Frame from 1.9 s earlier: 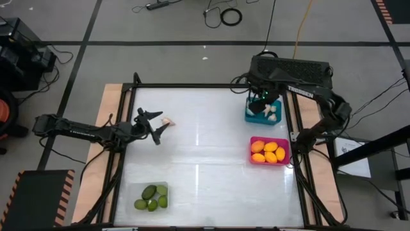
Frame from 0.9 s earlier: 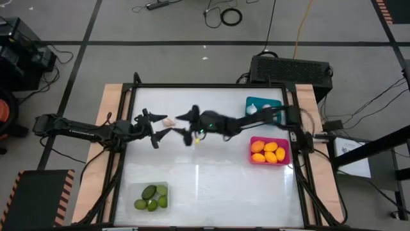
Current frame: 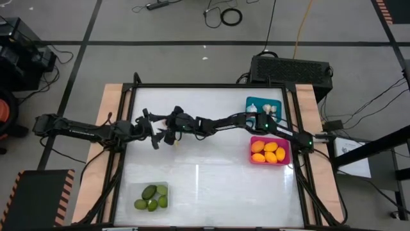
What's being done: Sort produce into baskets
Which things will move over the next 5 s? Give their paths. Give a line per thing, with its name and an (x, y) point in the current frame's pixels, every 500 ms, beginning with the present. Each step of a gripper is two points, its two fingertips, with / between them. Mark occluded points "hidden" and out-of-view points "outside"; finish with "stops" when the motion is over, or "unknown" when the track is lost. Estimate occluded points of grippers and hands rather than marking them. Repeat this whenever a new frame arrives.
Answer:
robot's right gripper: (159, 128)/(162, 118) (163, 124)/(168, 115) (167, 127)/(172, 121) (176, 125)/(177, 123) (207, 120)/(208, 115) (239, 107)/(240, 103) (261, 109)/(265, 106) (262, 110)/(270, 103) (258, 106)/(266, 99) (247, 128)/(248, 120) (247, 136)/(247, 134)

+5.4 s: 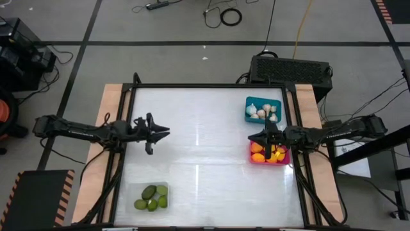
robot's left gripper: (170, 129)/(170, 133) (168, 132)/(168, 133) (163, 131)/(163, 132) stops
robot's right gripper: (248, 138)/(248, 138) (249, 138)/(249, 138) (253, 137)/(253, 137) (253, 145)/(253, 145) stops

